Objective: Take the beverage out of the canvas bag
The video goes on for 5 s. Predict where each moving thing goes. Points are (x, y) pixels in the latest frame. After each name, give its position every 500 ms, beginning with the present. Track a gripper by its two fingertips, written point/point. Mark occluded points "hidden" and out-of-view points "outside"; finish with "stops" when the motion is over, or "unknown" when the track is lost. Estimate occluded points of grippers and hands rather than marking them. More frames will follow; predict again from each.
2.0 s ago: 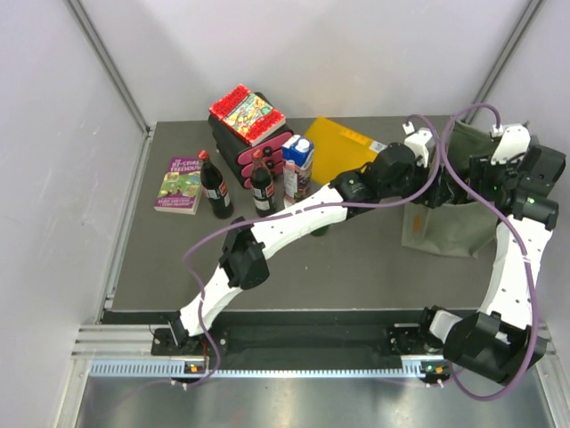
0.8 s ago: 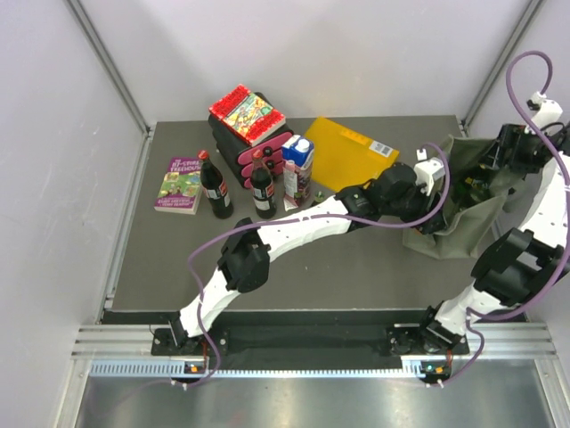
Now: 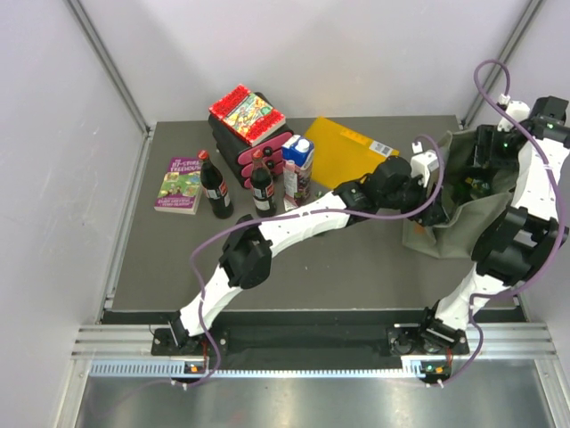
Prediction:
green glass bottle: (468, 188) (468, 186) (469, 183) (470, 181) (470, 179) (473, 172) (479, 160) (478, 152) (473, 148) (470, 149) (467, 155)
robot's left gripper: (433, 211)/(447, 221) (436, 206)/(452, 213) (434, 201)/(449, 207) (425, 200)/(443, 206) (410, 191)/(431, 198) (407, 174)/(430, 184) (394, 139)/(417, 158) (411, 132)/(430, 156) (437, 139)/(456, 164) (449, 146)/(470, 173) (447, 143)/(470, 169)
robot's right gripper: (468, 165)/(490, 166) (477, 158)/(501, 159) (478, 157)/(500, 158) (479, 161)/(486, 162) (480, 159)/(487, 158) (475, 152)/(482, 150) (483, 129)/(492, 126) (481, 116)/(490, 114) (474, 110)/(483, 107) (467, 112)/(476, 109) (467, 116)/(475, 112)

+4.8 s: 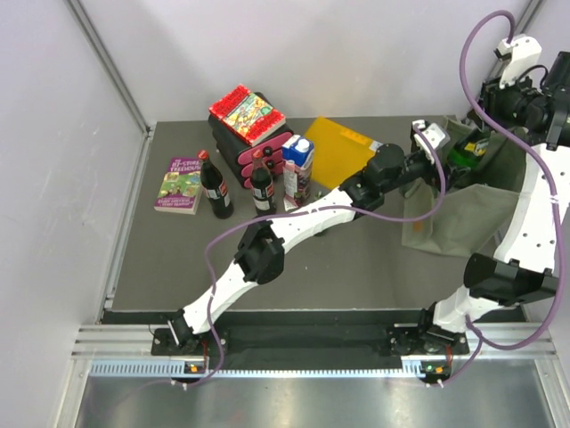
green glass bottle: (469, 151) (462, 163) (460, 165) (456, 163) (453, 154) (450, 148) (443, 148) (430, 147) (393, 168) (337, 202) (286, 220)
robot's left gripper: (445, 142)/(468, 168) (455, 149)/(476, 176) (458, 153)/(476, 175) (457, 146)/(475, 168) (455, 132)/(474, 155) (447, 127)/(467, 151) (437, 138)/(455, 161) (429, 130)/(449, 154) (396, 156)/(414, 180) (337, 195)/(353, 219) (280, 212)/(298, 228)
robot's right gripper: (468, 112)/(477, 109) (456, 126)/(465, 122) (450, 131)/(458, 126) (449, 124)/(457, 119) (448, 108)/(457, 103) (442, 101)/(452, 95) (426, 106)/(450, 91) (432, 88)/(463, 71) (465, 77)/(502, 68) (443, 125)/(476, 117) (436, 144)/(472, 133)

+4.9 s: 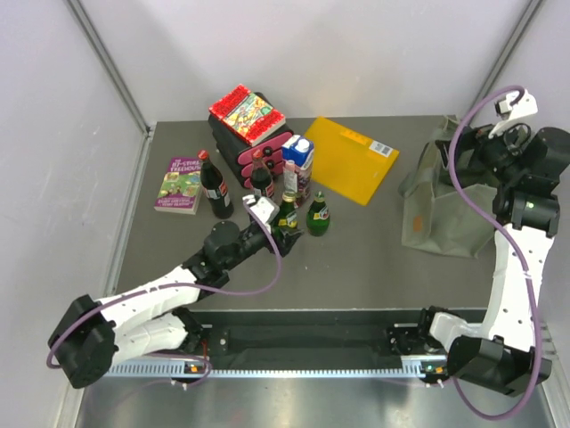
green glass bottle: (286, 219) (284, 221) (284, 222) (284, 226) (281, 232) stops
robot's left gripper: (285, 212)/(303, 229) (278, 213)/(296, 227) (281, 220)/(297, 233) (283, 221)/(299, 234) (280, 226)/(295, 239) (280, 227)/(295, 240) (280, 228)/(295, 242) (280, 228)/(295, 242) (280, 228)/(295, 242) (281, 228)/(296, 242) (279, 222)/(295, 235)
robot's right gripper: (438, 140)/(472, 129) (426, 158)/(459, 144) (414, 168)/(441, 150) (408, 173)/(434, 154) (368, 200)/(385, 173) (310, 221)/(316, 197) (278, 208)/(287, 190) (275, 216)/(282, 201) (274, 220)/(278, 212) (272, 223)/(276, 217) (269, 215)/(271, 210)

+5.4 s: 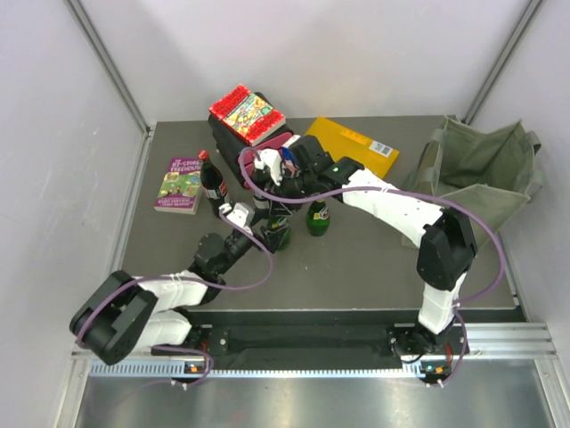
olive canvas bag: (468, 187) (468, 187) (468, 187) (468, 187) (468, 187) (468, 187) (468, 188) (468, 188) (469, 191) (471, 197) (470, 200)
robot's left gripper: (268, 209)/(288, 224) (260, 218)/(280, 233) (256, 228)/(276, 241) (269, 194)/(289, 205) (327, 161)/(345, 166) (382, 175)/(399, 176) (420, 180)/(440, 179) (425, 180)/(435, 179) (434, 181)/(434, 181) (433, 191)/(434, 191) (423, 201)/(424, 201)
robot's right gripper: (271, 213)/(273, 207) (276, 208)/(279, 202) (278, 213)/(285, 194) (308, 176)/(318, 146) (420, 152)/(449, 124) (465, 171)/(490, 136) (471, 201)/(487, 165) (465, 208)/(475, 184) (465, 208)/(465, 208) (462, 221)/(462, 221) (454, 230)/(467, 203)

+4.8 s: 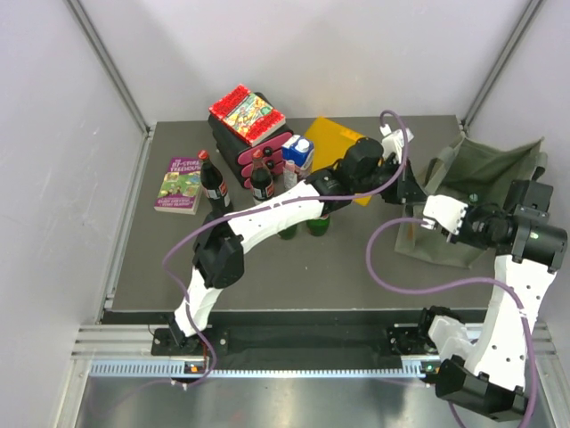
green glass bottle: (460, 218) (455, 219) (451, 221) (450, 225) (448, 228) stops
robot's left gripper: (427, 199)/(428, 199) (421, 201)/(422, 201) (420, 207)/(421, 208) (415, 219)/(415, 220) (416, 225)/(416, 225) (416, 225)/(418, 227) (402, 207)/(411, 219) (422, 225)/(432, 243) (423, 232)/(437, 248) stops
robot's right gripper: (458, 227)/(461, 220) (450, 198)/(476, 170) (455, 211)/(455, 211) (460, 232)/(460, 232) (461, 215)/(470, 209) (454, 236)/(464, 226) (455, 235)/(466, 225) (453, 235)/(465, 225) (449, 234)/(463, 224) (446, 222)/(469, 213) (449, 217)/(476, 212)

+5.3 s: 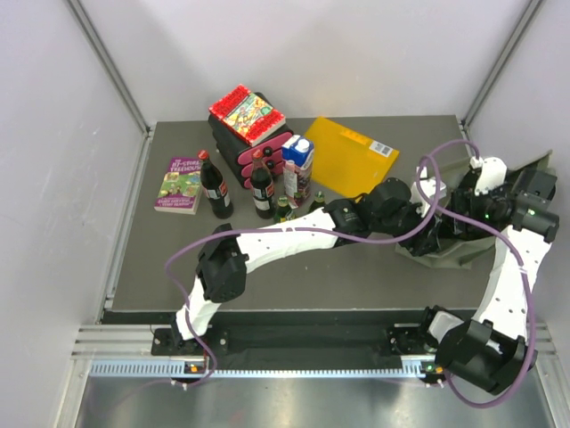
olive canvas bag: (470, 211) (471, 212) (471, 213) (469, 211) (467, 209) (467, 209) (465, 206) (462, 201) stops
green glass bottle: (449, 230) (450, 231) (450, 231) (447, 230) (445, 229) (444, 228) (452, 216) (466, 195) (472, 181) (472, 174) (468, 174)
robot's left gripper: (424, 234)/(438, 250) (426, 237)/(439, 254) (425, 237)/(439, 255) (422, 236)/(437, 253) (418, 233)/(434, 249) (418, 231)/(434, 248) (408, 218)/(429, 234) (407, 192)/(427, 213) (405, 165)/(421, 197) (436, 152)/(449, 187) (456, 162)/(470, 196)
robot's right gripper: (448, 219)/(473, 215) (455, 205)/(484, 203) (452, 213)/(477, 211) (442, 225)/(465, 222) (436, 227)/(455, 224) (446, 223)/(450, 223) (452, 215)/(459, 213) (473, 178)/(482, 176) (482, 154)/(491, 151) (479, 148)/(489, 145) (473, 150)/(482, 146)

